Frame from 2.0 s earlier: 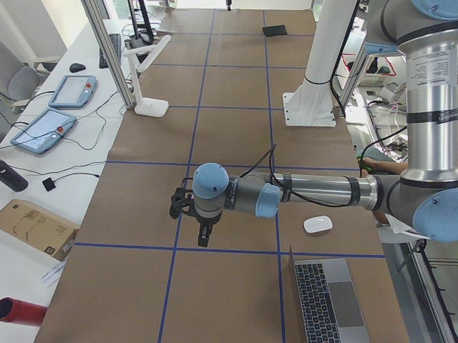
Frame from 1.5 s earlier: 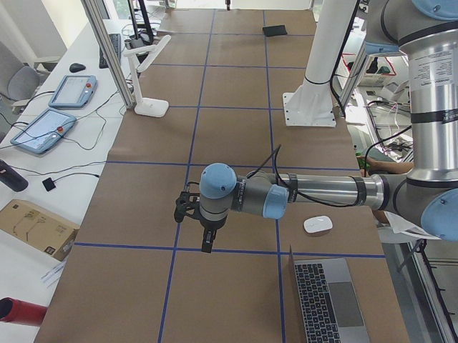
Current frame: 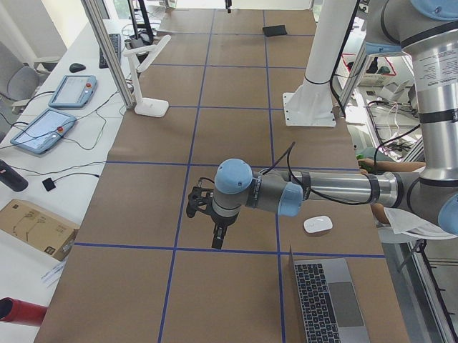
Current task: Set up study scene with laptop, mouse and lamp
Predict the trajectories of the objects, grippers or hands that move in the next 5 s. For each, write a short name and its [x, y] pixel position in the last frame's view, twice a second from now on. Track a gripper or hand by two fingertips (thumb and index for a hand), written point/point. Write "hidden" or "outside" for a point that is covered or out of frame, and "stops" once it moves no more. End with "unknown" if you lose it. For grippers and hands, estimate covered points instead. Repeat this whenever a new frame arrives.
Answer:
grey laptop: [326, 304] [326, 304] [326, 304] [326, 304] [326, 304] [326, 304] [326, 304] [326, 304] [326, 304] [320, 304] [284, 299]
robot's left gripper: [216, 243]/[222, 218] [222, 247]/[227, 221] [238, 269]/[236, 240] [267, 290]/[247, 264] [302, 295]/[275, 275] [310, 297]/[281, 280] [312, 299]/[282, 284] [315, 299]/[285, 287] [314, 299]/[288, 289] [299, 294]/[295, 292] [271, 285]/[269, 285]

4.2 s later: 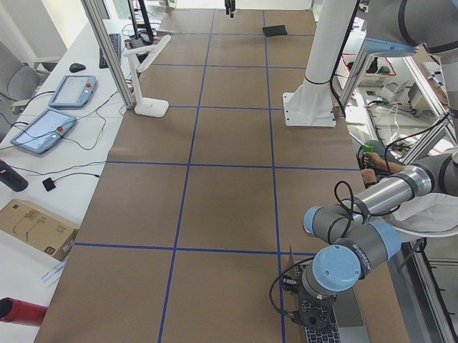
grey laptop: [326, 304] [316, 304] [260, 295] [228, 235] [202, 166] [209, 137] [209, 125] [207, 117] [205, 110] [200, 111] [196, 113]
hand on the right: [370, 153]/[364, 154] [372, 156]/[366, 158] [370, 158]/[364, 160] [383, 143]/[378, 146] [398, 125]/[395, 129] [397, 138]/[399, 145] [388, 145]/[388, 151] [379, 151]/[375, 156] [371, 156]/[364, 160] stops
robot's left gripper: [309, 297]/[291, 291] [293, 292]/[291, 291] [248, 275]/[247, 274] [199, 205]/[197, 205] [188, 127]/[186, 126] [204, 88]/[203, 88] [211, 74]/[210, 74] [198, 74]/[198, 73] [190, 79]/[189, 78] [180, 83]/[179, 82] [177, 84]/[176, 84]

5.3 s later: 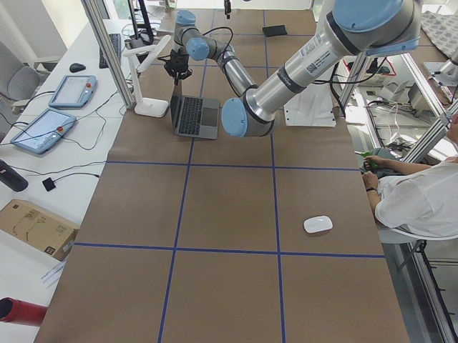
robot's left gripper: [177, 85]/[176, 85] [177, 87]/[176, 86] [183, 87]/[173, 84] [201, 91]/[186, 84] [219, 112]/[207, 98] [231, 128]/[225, 112] [228, 129]/[225, 113] [225, 128]/[222, 111] stops
robot's right gripper: [228, 20]/[227, 15] [228, 20]/[227, 16] [228, 20]/[226, 16] [228, 20]/[226, 16] [228, 20]/[226, 15] [234, 20]/[230, 17] [242, 19]/[235, 16] [250, 20]/[241, 20] [254, 19]/[247, 21] [260, 22]/[253, 25] [264, 27]/[257, 31]

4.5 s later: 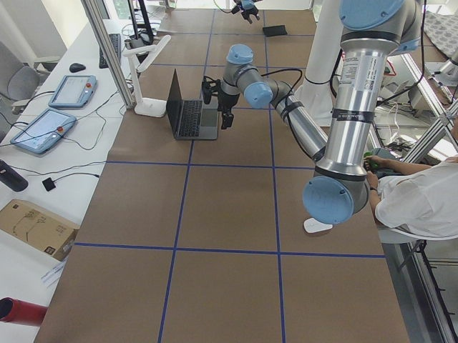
black mouse pad: [275, 31] [275, 31] [275, 31] [275, 31] [275, 31] [275, 31] [276, 30] [276, 30] [275, 30] [268, 27] [258, 21]
robot's right gripper: [259, 22]/[253, 25] [263, 27]/[256, 31] [267, 27]/[260, 31] [268, 27]/[261, 31] [270, 27]/[263, 31] [272, 26]/[265, 31] [274, 27]/[267, 31] [274, 29]/[270, 32] [272, 31]/[272, 31] [271, 26]/[271, 26] [259, 18]/[259, 18]

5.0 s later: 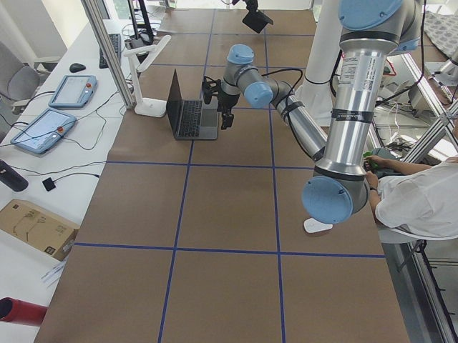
black mouse pad: [258, 21] [241, 31] [224, 41] [211, 51] [208, 59] [204, 67] [205, 69] [203, 73] [201, 79] [199, 84] [199, 85]
robot's right gripper: [259, 17]/[259, 17] [231, 18]/[231, 18] [215, 36]/[215, 36] [210, 53]/[210, 53] [203, 63]/[203, 63] [201, 68]/[201, 68] [200, 69]/[200, 69] [197, 70]/[197, 70] [192, 66]/[194, 69] [189, 61]/[192, 65] [197, 55]/[200, 56]

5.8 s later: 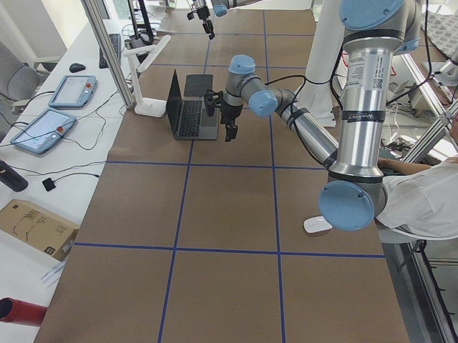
robot's left gripper: [232, 150]/[229, 134] [253, 183]/[251, 165] [276, 213]/[271, 192] [288, 234]/[281, 213] [290, 236]/[282, 216] [294, 229]/[285, 210] [306, 230]/[295, 212] [314, 229]/[303, 211] [317, 229]/[306, 211] [320, 232]/[308, 214] [322, 235]/[311, 217]
robot's right gripper: [216, 33]/[218, 30] [222, 25]/[222, 20] [222, 24]/[221, 19] stops

